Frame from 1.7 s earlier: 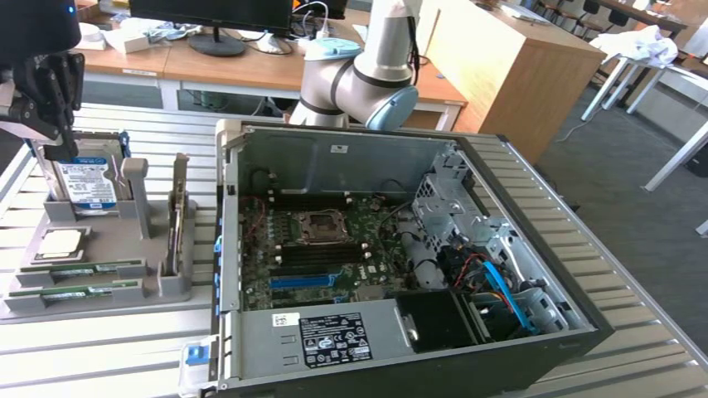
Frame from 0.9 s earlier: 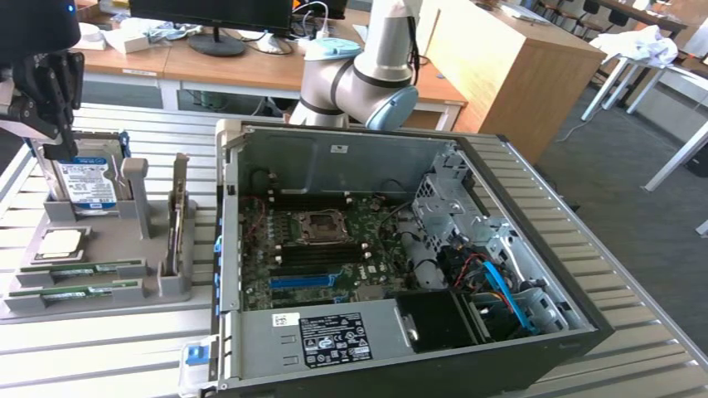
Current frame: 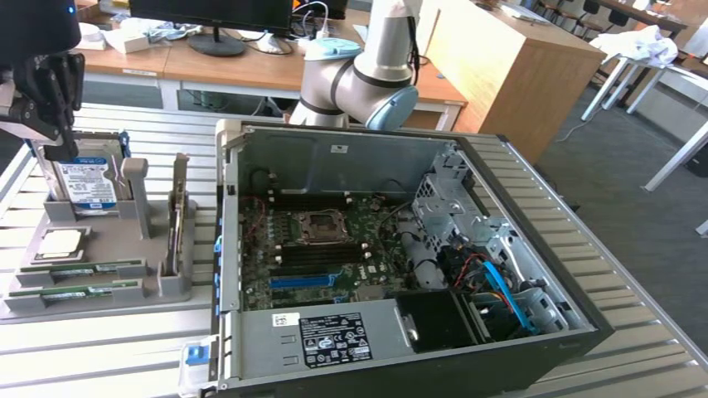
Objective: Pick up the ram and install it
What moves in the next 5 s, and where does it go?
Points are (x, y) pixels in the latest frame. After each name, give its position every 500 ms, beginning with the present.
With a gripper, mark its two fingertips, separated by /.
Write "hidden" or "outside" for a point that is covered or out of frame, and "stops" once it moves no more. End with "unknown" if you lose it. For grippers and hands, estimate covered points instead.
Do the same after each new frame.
gripper: (65, 158)/(65, 158) (65, 158)/(65, 158) (67, 156)/(64, 161) (70, 152)/(61, 165) (70, 153)/(61, 166) (72, 157)/(63, 170) (73, 162)/(65, 176) (74, 165)/(66, 178) (75, 167)/(66, 180) stops

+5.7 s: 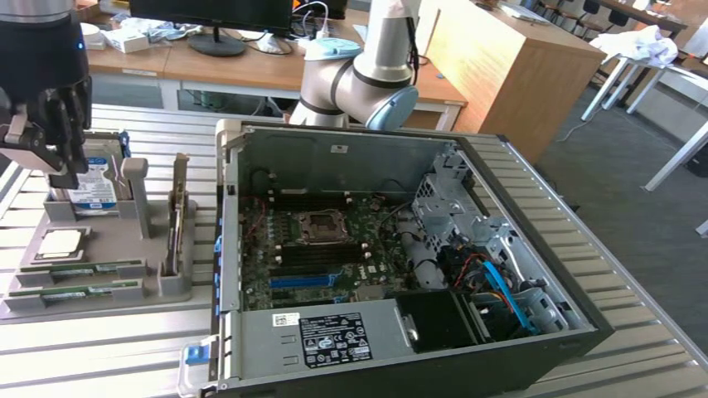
gripper: (77, 173)/(68, 186) (77, 175)/(69, 188) (78, 177)/(70, 190) (78, 178)/(70, 192) (79, 180)/(71, 194) (80, 182)/(72, 195) (80, 184)/(72, 197) (81, 185)/(73, 199) stops

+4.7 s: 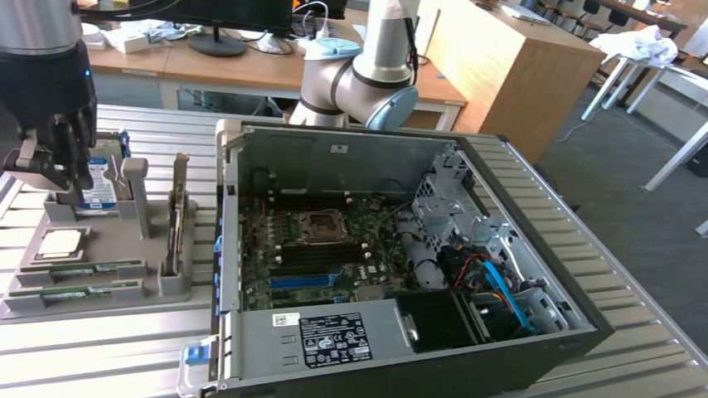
gripper: (82, 189)/(74, 203) (82, 191)/(75, 204) (83, 192)/(75, 206) (83, 194)/(76, 207) (84, 195)/(76, 209) (84, 197)/(77, 210) (85, 198)/(77, 212) (85, 200)/(78, 213) stops

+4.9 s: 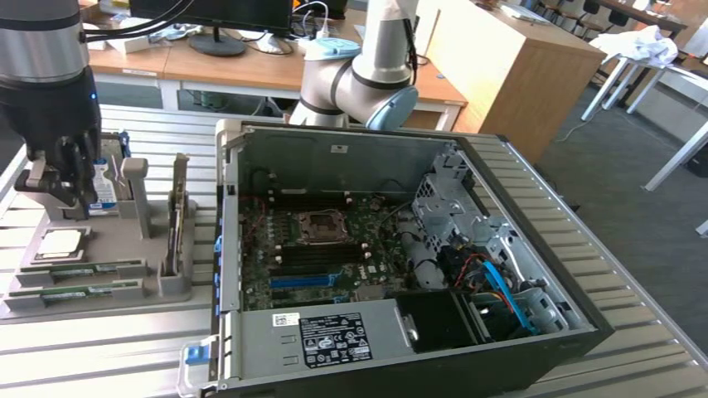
gripper: (87, 204)/(79, 218) (87, 205)/(80, 219) (87, 207)/(80, 221) (88, 208)/(81, 222) (88, 210)/(81, 223) (89, 212)/(82, 225) (90, 213)/(82, 227) (90, 215)/(83, 229) stops

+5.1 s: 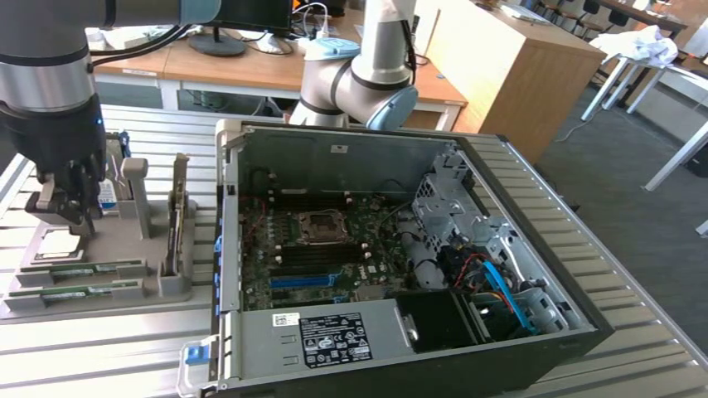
gripper: (92, 220)/(85, 233) (92, 220)/(85, 234) (91, 221)/(84, 235) (90, 224)/(83, 238) (88, 227)/(81, 242) (87, 230)/(80, 245) stops

